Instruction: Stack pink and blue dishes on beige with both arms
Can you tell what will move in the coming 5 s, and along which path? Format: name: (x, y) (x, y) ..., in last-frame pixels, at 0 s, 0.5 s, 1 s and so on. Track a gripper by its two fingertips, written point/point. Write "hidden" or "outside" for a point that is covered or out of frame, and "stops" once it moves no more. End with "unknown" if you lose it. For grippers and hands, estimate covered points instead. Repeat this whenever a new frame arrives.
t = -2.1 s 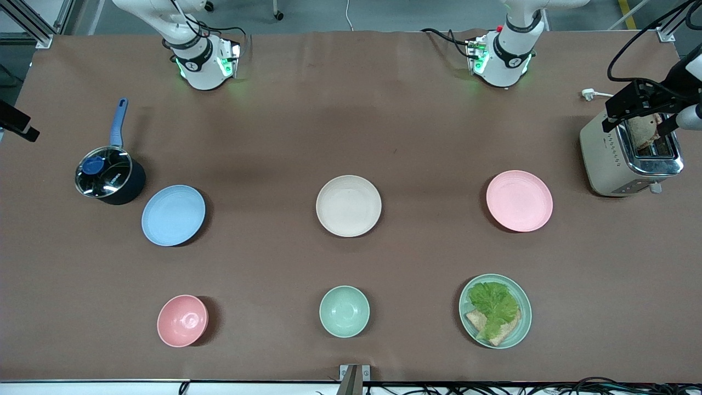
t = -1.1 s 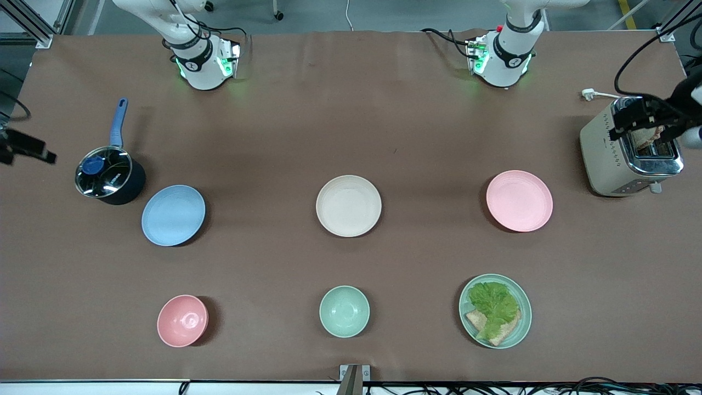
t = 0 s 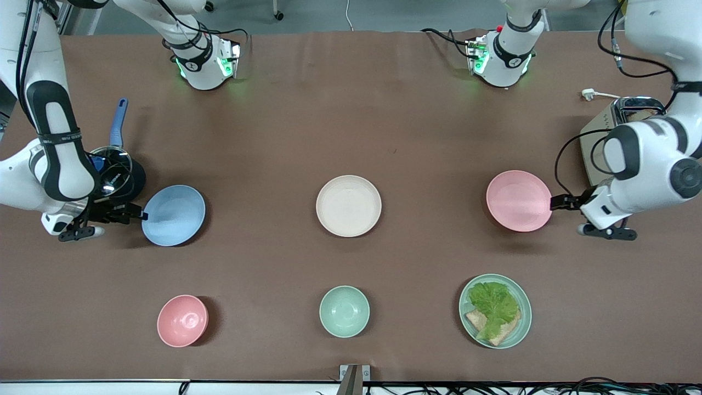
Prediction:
blue plate: (173, 215) (173, 215) (172, 215) (163, 214) (133, 211) (151, 209) (206, 207) (236, 207) (264, 206) (298, 203) (334, 206)
pink plate: (519, 201) (519, 201) (518, 201) (514, 202) (504, 206) (460, 208) (390, 206) (371, 206) (356, 206) (349, 206) hidden
robot's left gripper: (552, 208)/(580, 211) (536, 211)/(559, 214) (538, 207)/(550, 209) (542, 206)/(545, 207) (550, 210)/(551, 210) (483, 202)/(484, 203) (417, 201)/(419, 200) (385, 196)/(386, 196) (375, 199)/(378, 198) (369, 204)/(386, 199) (435, 211)/(466, 204)
robot's right gripper: (130, 221)/(146, 217) (141, 220)/(152, 218) (148, 218)/(150, 218) (134, 217)/(135, 217) (97, 213)/(98, 213) (110, 201)/(112, 201) (170, 200)/(172, 200) (210, 199)/(211, 200) (235, 201)/(236, 202) (267, 195)/(269, 195) (306, 200)/(307, 200)

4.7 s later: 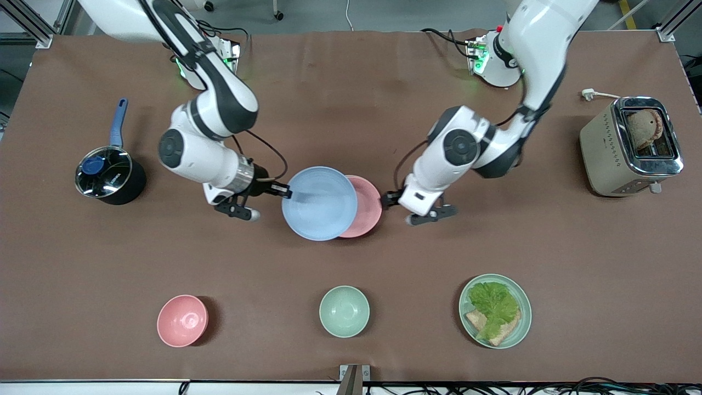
blue plate: (319, 203) (347, 208) stops
robot's left gripper: (387, 207)/(414, 200) (481, 211)/(515, 205) (573, 186)/(615, 182) (626, 114)/(676, 111) (649, 82)/outside (646, 93)/(701, 90) (641, 94)/(693, 93) (643, 110)/(695, 109) (637, 111)/(688, 110) (613, 112)/(663, 113) (606, 117)/(656, 117)
robot's right gripper: (289, 195)/(290, 195) (318, 200)/(320, 200) (322, 197)/(323, 197) (319, 197)/(320, 198) (317, 195)/(320, 196) (297, 192)/(318, 196) (183, 182)/(216, 190) (61, 158)/(101, 166) (2, 128)/(48, 135) (5, 131)/(50, 137) outside/(45, 137)

